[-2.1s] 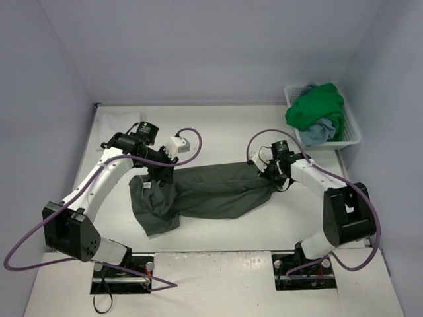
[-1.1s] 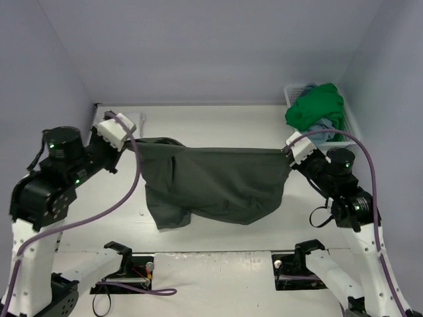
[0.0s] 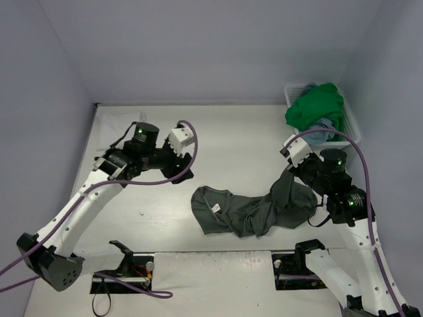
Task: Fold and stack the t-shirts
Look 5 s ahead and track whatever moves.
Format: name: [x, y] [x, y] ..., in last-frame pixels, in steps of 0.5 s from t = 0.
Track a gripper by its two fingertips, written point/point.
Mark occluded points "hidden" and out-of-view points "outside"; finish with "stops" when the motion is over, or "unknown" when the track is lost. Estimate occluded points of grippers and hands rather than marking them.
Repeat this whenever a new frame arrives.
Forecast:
dark grey t-shirt: [256, 209] [256, 209] [256, 209] [258, 209] [258, 209] [258, 209] [254, 200] [244, 188] [216, 172] [233, 190] [250, 197]
robot's left gripper: [186, 166]/[192, 176] [236, 192]/[239, 205] [262, 204]/[266, 218] [275, 212]/[280, 226] [273, 215]/[278, 228] [271, 222]/[271, 222] [261, 203]/[261, 203] [210, 144]/[210, 144] [177, 119]/[177, 119] [147, 120]/[149, 122] [184, 164]/[190, 174]
robot's right gripper: [297, 160]/[297, 160] [304, 155]/[304, 155] [310, 154]/[310, 154] [311, 154]/[311, 154] [311, 154]/[311, 154] [310, 156]/[310, 156] [309, 157]/[309, 157] [302, 156]/[302, 156] [285, 158]/[285, 158] [296, 147]/[296, 147] [291, 155]/[291, 155]

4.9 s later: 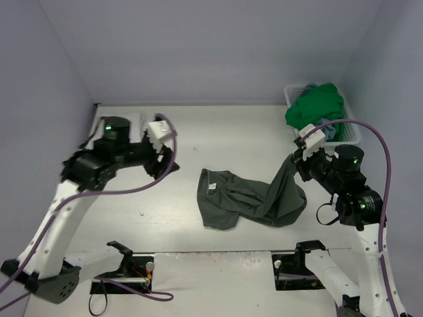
dark grey t-shirt: [250, 197] [250, 197] [250, 197] [250, 197] [250, 199] [249, 197] [243, 190] [212, 171] [212, 187] [216, 202] [216, 188]
robot's left gripper: [172, 156]/[179, 167] [224, 186]/[227, 198] [238, 186]/[241, 197] [245, 185]/[248, 196] [245, 198]/[245, 201] [242, 189]/[242, 189] [205, 144]/[205, 144] [150, 130]/[150, 130] [116, 154]/[116, 154] [147, 158]/[147, 158] [166, 132]/[166, 132]
robot's right gripper: [291, 154]/[291, 154] [292, 155]/[292, 155] [293, 157]/[293, 157] [293, 158]/[293, 158] [294, 158]/[294, 158] [293, 163]/[293, 163] [294, 163]/[294, 163] [303, 160]/[303, 160] [319, 154]/[319, 154] [290, 156]/[290, 156] [276, 151]/[276, 151]

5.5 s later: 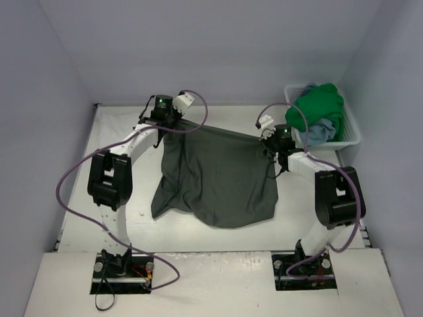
robot's left gripper: [170, 119]/[170, 119] [161, 111]/[176, 122] [152, 137]/[167, 153] [147, 177]/[157, 196] [150, 178]/[160, 196] [155, 186]/[164, 204] [167, 190]/[173, 207] [173, 192]/[175, 196] [175, 200]/[175, 203] [163, 203]/[163, 207] [149, 182]/[150, 185]
robot's right gripper: [274, 145]/[274, 145] [283, 142]/[290, 139] [270, 164]/[274, 160] [254, 214]/[255, 208] [255, 221]/[255, 209] [256, 215]/[256, 215] [259, 210]/[259, 210] [262, 208]/[262, 208] [264, 206]/[264, 206] [264, 203]/[264, 203] [266, 203]/[266, 203]

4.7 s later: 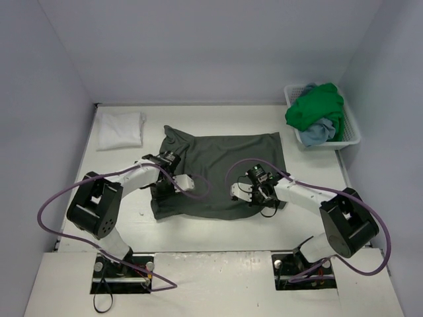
dark grey t-shirt: [220, 174] [218, 169] [221, 161] stops
robot's left gripper: [156, 195]/[157, 199] [146, 178]/[148, 182] [138, 158]/[147, 171] [134, 163]/[145, 177] [157, 184]/[164, 200] [164, 190]/[169, 206] [168, 187]/[173, 203] [170, 185]/[175, 199] [172, 197]/[172, 197] [172, 194]/[172, 194] [171, 187]/[171, 187]
robot's right gripper: [266, 203]/[266, 203] [266, 201]/[266, 201] [269, 191]/[270, 187] [272, 189]/[274, 185] [272, 184]/[274, 180] [272, 197]/[273, 193] [272, 199]/[273, 194] [272, 200]/[273, 195] [271, 202]/[273, 195] [267, 210]/[268, 203] [263, 210]/[264, 203]

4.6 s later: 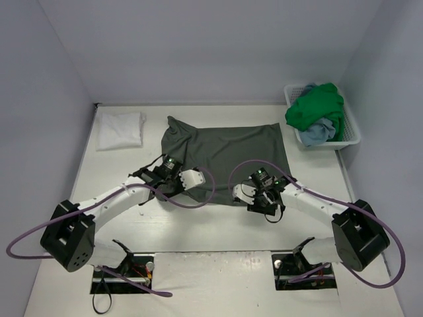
dark grey t-shirt: [223, 164] [220, 163] [217, 163] [217, 165] [216, 166] [216, 167] [215, 167] stops
robot's left gripper: [172, 191]/[172, 191] [169, 186]/[169, 186] [162, 178]/[162, 178] [161, 178]/[161, 178] [161, 180]/[161, 180] [159, 180]/[159, 180] [157, 179]/[157, 179] [158, 178]/[159, 180] [161, 181]/[164, 186] [167, 206]/[169, 213] [175, 194]/[177, 202]
robot's right gripper: [266, 211]/[267, 204] [262, 209]/[263, 203] [258, 206]/[259, 199] [256, 199]/[256, 198] [255, 199]/[255, 199] [255, 202]/[255, 202] [260, 194]/[260, 194] [263, 185]/[263, 185] stops

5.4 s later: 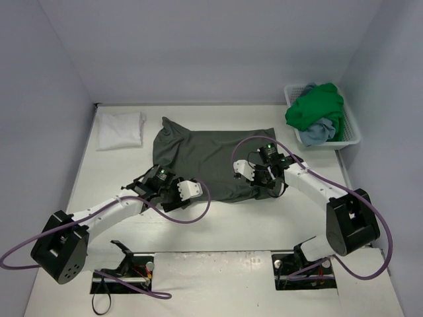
dark grey t-shirt: [213, 166] [213, 166] [213, 165] [213, 163] [212, 161] [212, 160] stops
robot's left gripper: [175, 196]/[177, 204] [177, 200]/[178, 205] [176, 200]/[176, 200] [174, 183]/[174, 183] [170, 174]/[170, 174] [176, 162]/[176, 162] [172, 162]/[172, 162] [170, 161]/[172, 166] [169, 161]/[172, 166] [171, 161]/[174, 166] [172, 165]/[173, 167]
robot's right gripper: [260, 186]/[260, 186] [261, 187]/[261, 187] [261, 187]/[261, 187] [264, 182]/[264, 182] [262, 171]/[262, 171] [262, 166]/[262, 166] [260, 163]/[260, 163] [265, 158]/[268, 153] [275, 141]/[279, 138] [263, 173]/[263, 173] [256, 179]/[256, 179]

